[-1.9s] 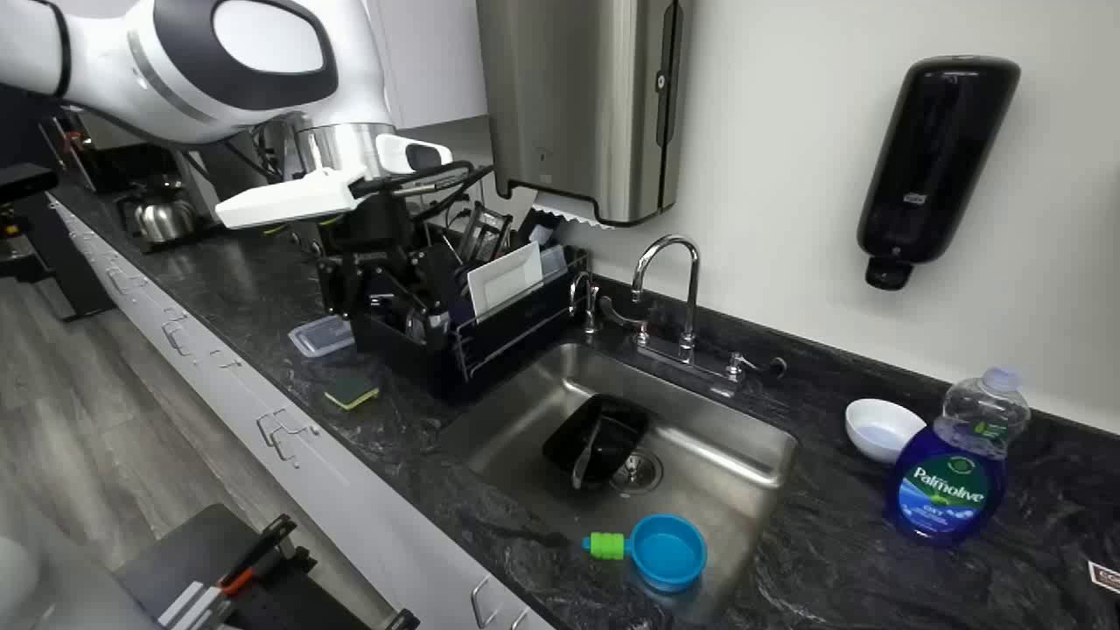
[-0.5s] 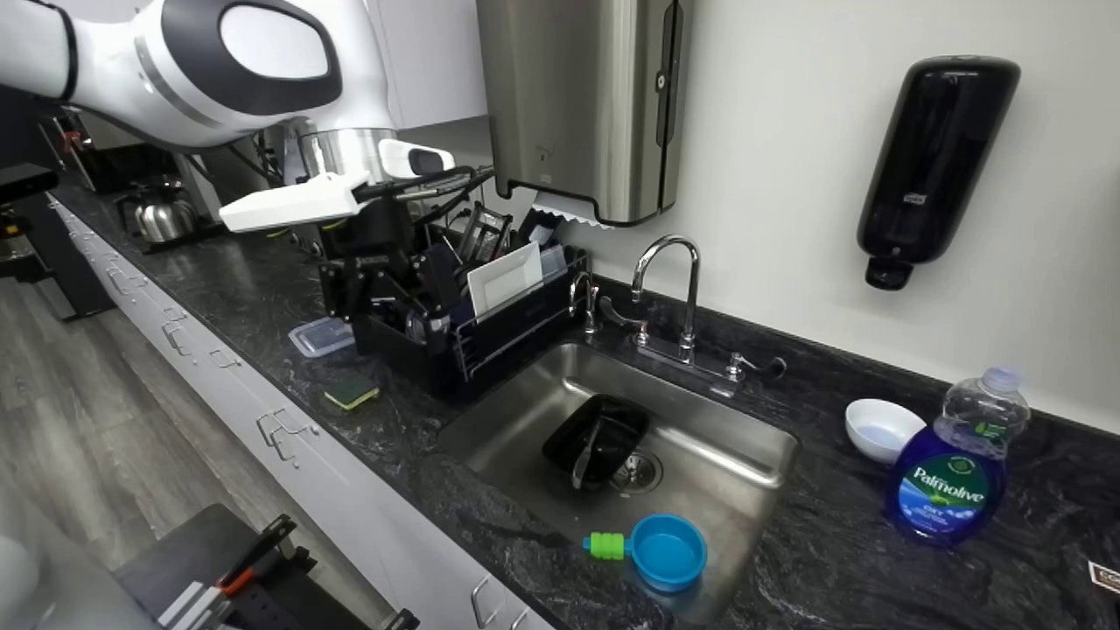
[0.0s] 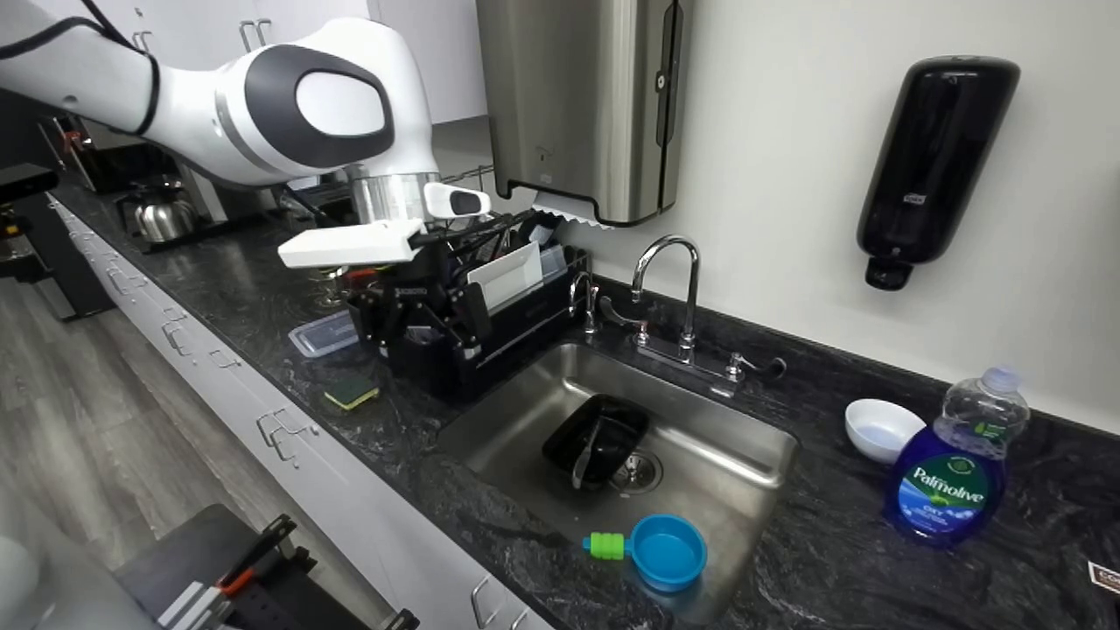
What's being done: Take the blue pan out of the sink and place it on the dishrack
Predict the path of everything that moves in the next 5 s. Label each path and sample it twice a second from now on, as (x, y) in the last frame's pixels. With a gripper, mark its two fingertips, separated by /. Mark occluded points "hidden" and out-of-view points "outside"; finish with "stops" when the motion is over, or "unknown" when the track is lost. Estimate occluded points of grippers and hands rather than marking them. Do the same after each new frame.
gripper: (471, 374)/(407, 373) (505, 385)/(441, 384) (548, 398)/(483, 398) (611, 424)/(546, 422) (658, 429)/(593, 428) (683, 440)/(620, 441) (689, 442)/(626, 442) (687, 442)/(624, 442) (690, 451)/(630, 457) (698, 455)/(645, 470) (705, 474)/(659, 493)

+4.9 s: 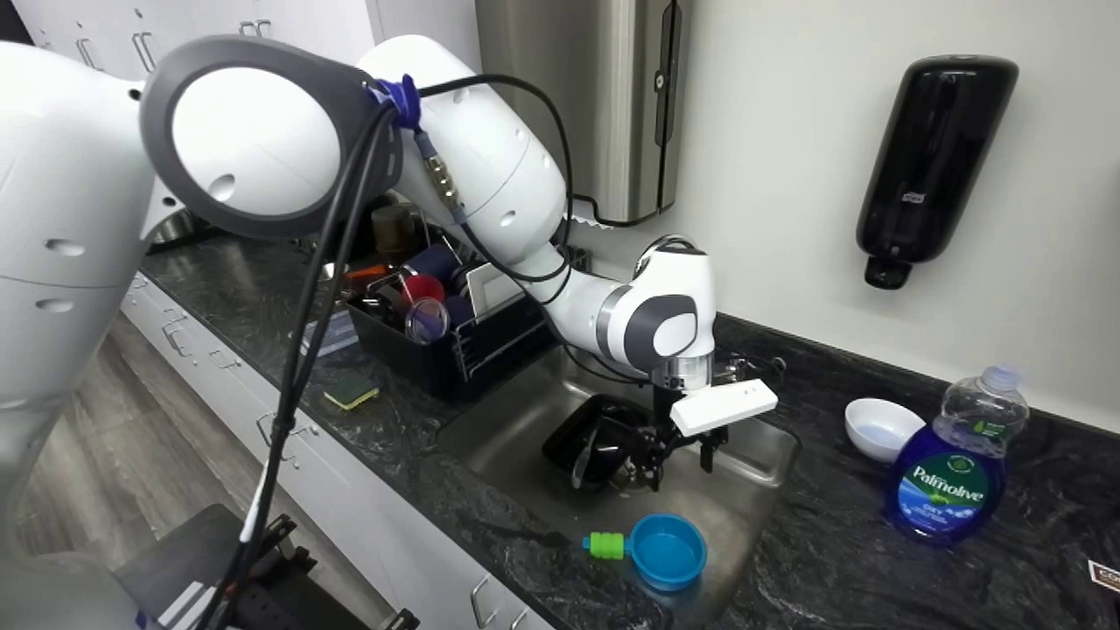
blue pan with green handle: (656, 553) (656, 553) (656, 553) (656, 553) (656, 553) (656, 553) (656, 553) (657, 553) (660, 553) (661, 549) (656, 529)
gripper: (705, 468)/(658, 487) (706, 477)/(660, 496) (695, 484)/(651, 502) (699, 491)/(657, 510) (707, 492)/(669, 514) (718, 510)/(682, 534) (715, 523)/(679, 547) (717, 521)/(681, 546) (709, 532)/(687, 547) (701, 538)/(697, 541) (695, 522)/(690, 524)

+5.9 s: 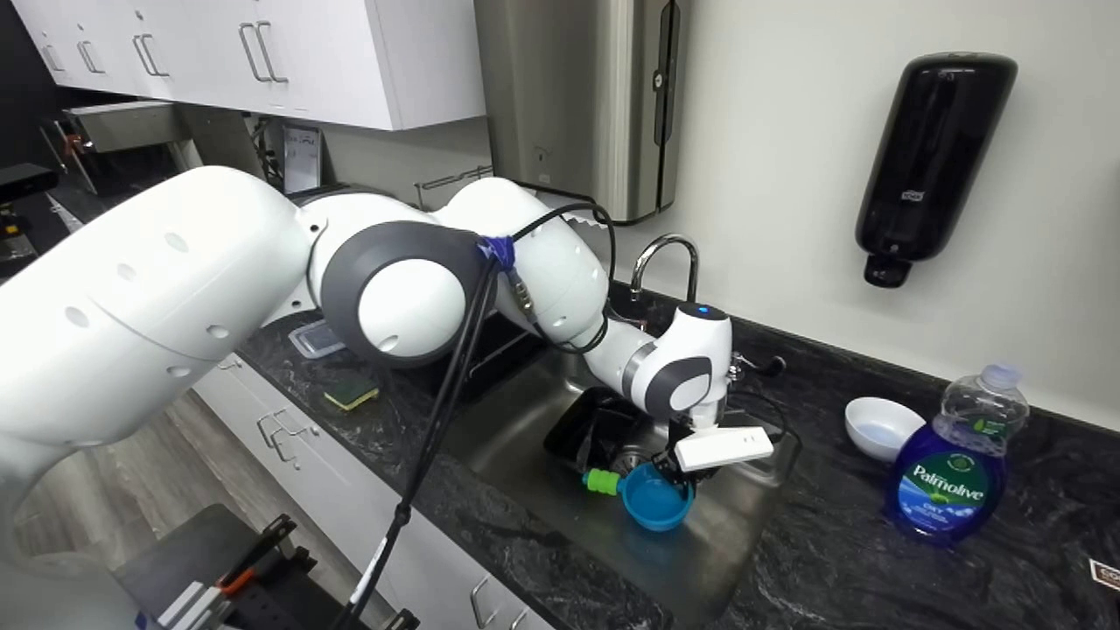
blue pan with green handle: (647, 495) (654, 482) (665, 467) (647, 468) (624, 470) (596, 466) (568, 460) (541, 450) (516, 439) (500, 429) (487, 421)
gripper: (690, 494)/(685, 495) (698, 482)/(693, 483) (713, 467)/(708, 468) (706, 464)/(700, 465) (678, 468)/(672, 469) (651, 462)/(645, 463) (626, 453)/(620, 454) (598, 441)/(592, 443) (573, 434)/(567, 435) (556, 432)/(550, 433) (546, 433)/(539, 433)

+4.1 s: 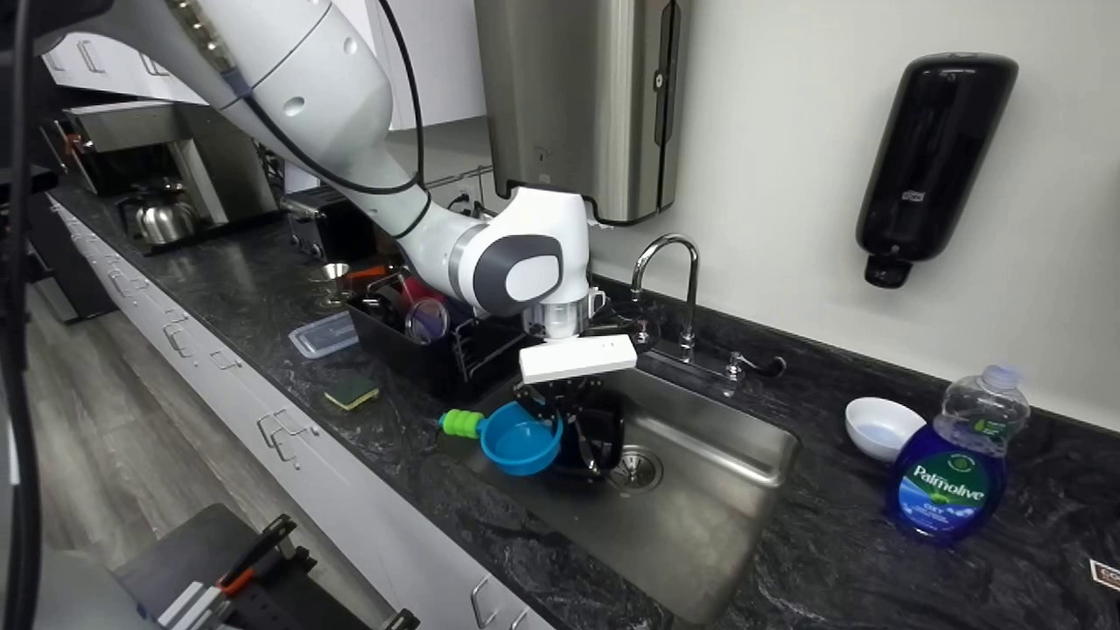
blue pan with green handle: (509, 436) (496, 427) (483, 418) (467, 375) (457, 348) (448, 336) (441, 326) (437, 320) (420, 301) (378, 259) (359, 250)
gripper: (565, 433)/(559, 435) (556, 431)/(549, 432) (535, 428)/(528, 428) (512, 397)/(506, 395) (504, 371)/(498, 369) (491, 345)/(485, 343) (490, 345)/(484, 344) (490, 345)/(484, 344) (473, 317)/(467, 315) (435, 268)/(428, 267) (410, 259)/(403, 259)

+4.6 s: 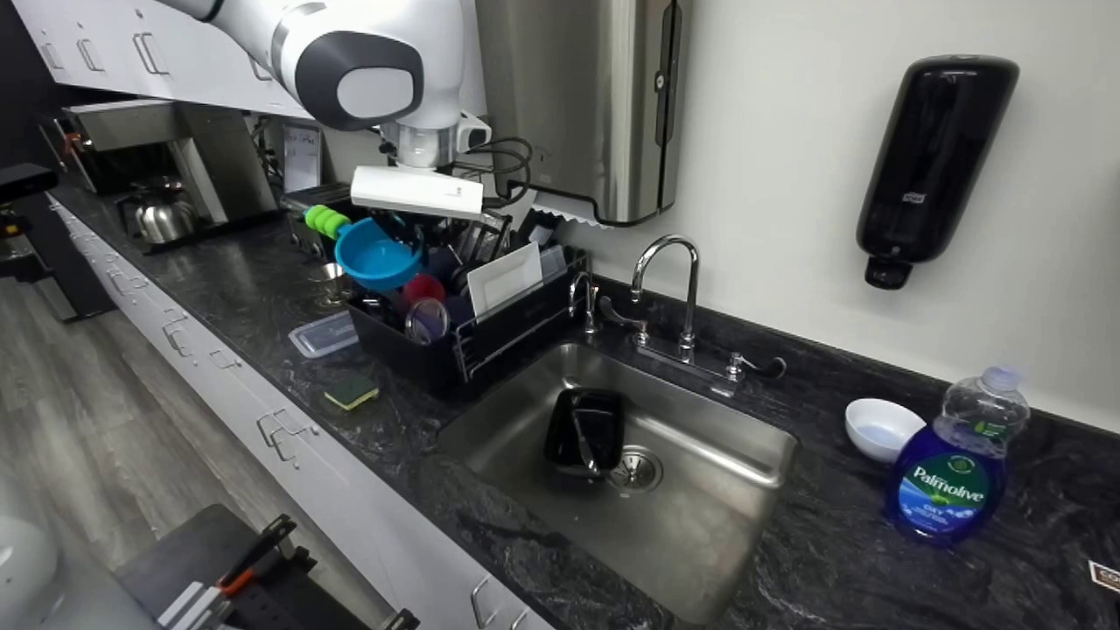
blue pan with green handle: (369, 250) (356, 250) (343, 249) (339, 247) (355, 243) (381, 247) (405, 252) (421, 249) (434, 256) stops
gripper: (428, 263)/(422, 262) (405, 260)/(399, 260) (390, 266)/(384, 266) (398, 247)/(392, 248) (408, 240)/(403, 242) (433, 242)/(428, 244) (452, 247)/(447, 249) (468, 244)/(463, 246) (478, 252)/(473, 254) stops

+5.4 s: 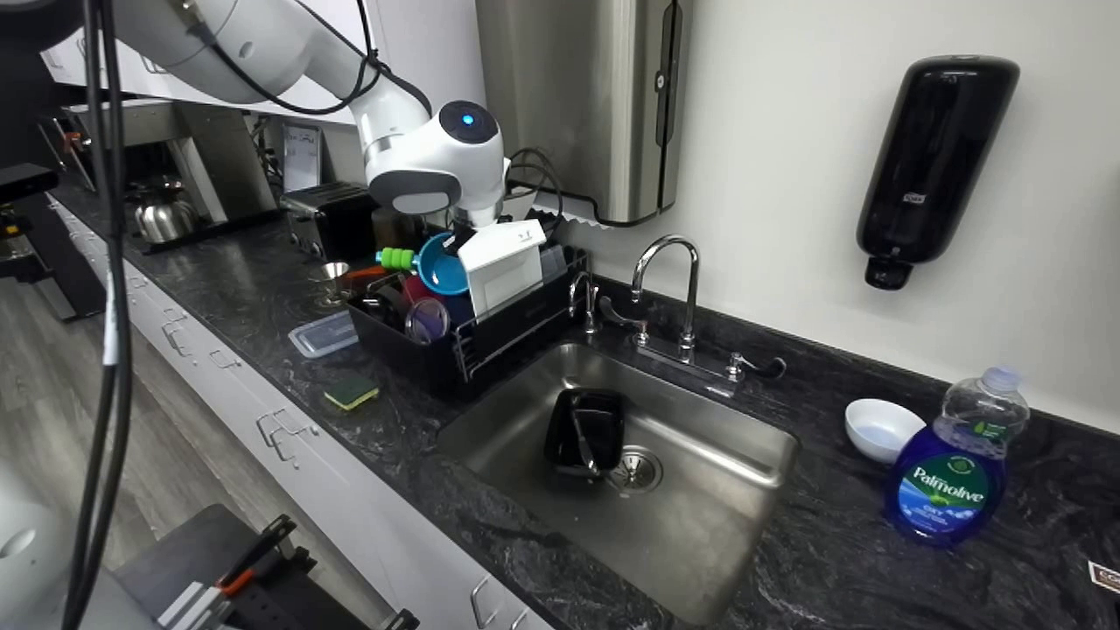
gripper: (483, 258)/(479, 260) (483, 258)/(479, 260) (483, 258)/(479, 260) (484, 259)/(475, 263) (490, 260)/(459, 274) (489, 230)/(448, 249) (484, 209)/(439, 228) (491, 202)/(439, 221) (493, 221)/(432, 238) (496, 233)/(428, 245) (522, 253)/(456, 262)

